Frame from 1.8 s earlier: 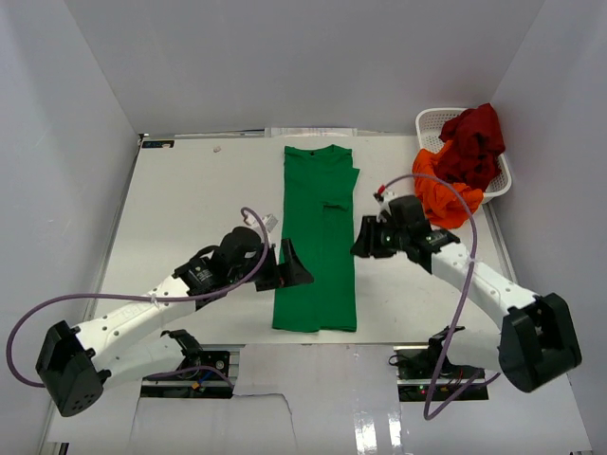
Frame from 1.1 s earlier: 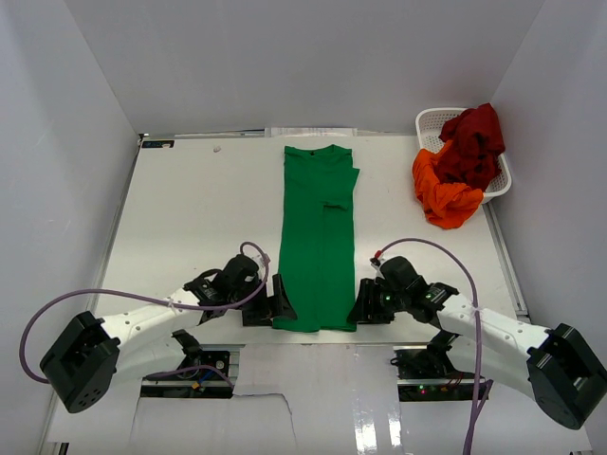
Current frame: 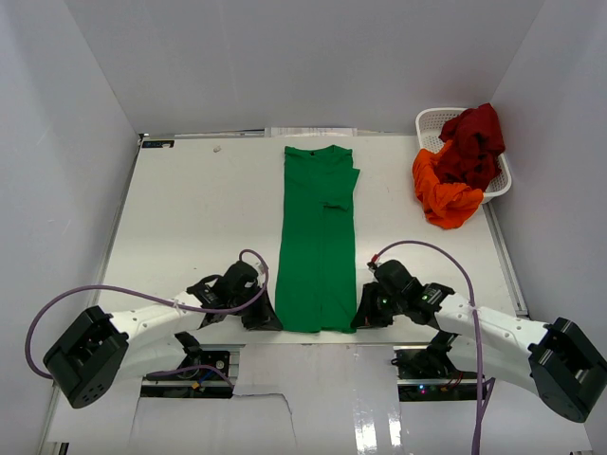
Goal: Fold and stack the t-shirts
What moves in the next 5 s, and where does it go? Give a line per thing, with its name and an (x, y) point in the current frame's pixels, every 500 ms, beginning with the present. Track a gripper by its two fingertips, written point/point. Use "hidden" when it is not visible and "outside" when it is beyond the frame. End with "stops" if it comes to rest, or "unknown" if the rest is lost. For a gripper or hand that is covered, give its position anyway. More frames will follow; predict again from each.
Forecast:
green t-shirt: (317, 238) (318, 227) (318, 215) (319, 209) (319, 206) (319, 206) (319, 206) (319, 206) (317, 218) (315, 233) (309, 249)
robot's left gripper: (281, 327)/(281, 327) (281, 291)/(281, 291) (291, 240)/(291, 240) (287, 221)/(287, 221) (279, 216)/(301, 207) (267, 227)/(292, 218) (270, 254)/(293, 245) (276, 253)/(295, 245) (290, 251)/(292, 250) (287, 282)/(287, 282) (284, 296)/(284, 296)
robot's right gripper: (352, 325)/(352, 325) (341, 287)/(341, 287) (353, 247)/(353, 247) (347, 224)/(347, 224) (347, 213)/(356, 213) (352, 236)/(364, 236) (347, 255)/(357, 256) (344, 256)/(351, 258) (346, 258)/(347, 258) (347, 286)/(347, 286) (346, 290)/(346, 290)

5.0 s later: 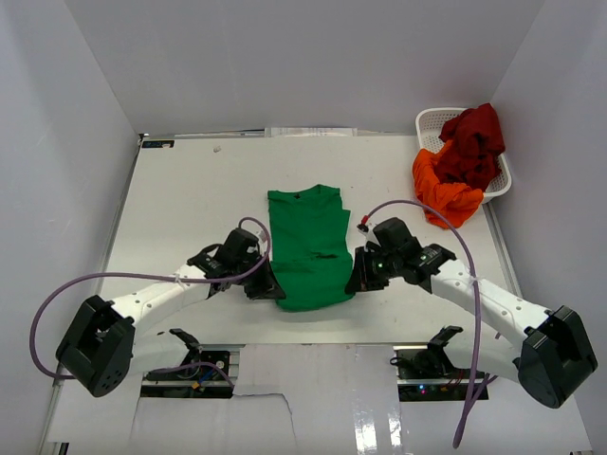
green t-shirt: (309, 249) (306, 220) (306, 210) (304, 200) (304, 200) (302, 198) (295, 194) (294, 194) (257, 185) (202, 172) (172, 161)
robot's left gripper: (284, 295)/(284, 295) (272, 222)/(272, 222) (280, 197)/(280, 197) (266, 187)/(284, 171) (269, 177)/(284, 165) (281, 184)/(295, 174) (279, 170)/(302, 164) (292, 194)/(316, 192) (263, 188)/(286, 182) (189, 174)/(212, 163) (159, 163)/(180, 149)
robot's right gripper: (346, 290)/(346, 290) (339, 231)/(339, 231) (338, 198)/(338, 198) (337, 170)/(347, 171) (325, 169)/(327, 170) (317, 181)/(321, 183) (321, 163)/(331, 163) (341, 173)/(352, 171) (350, 180)/(362, 179) (349, 198)/(361, 197) (352, 213)/(362, 211)

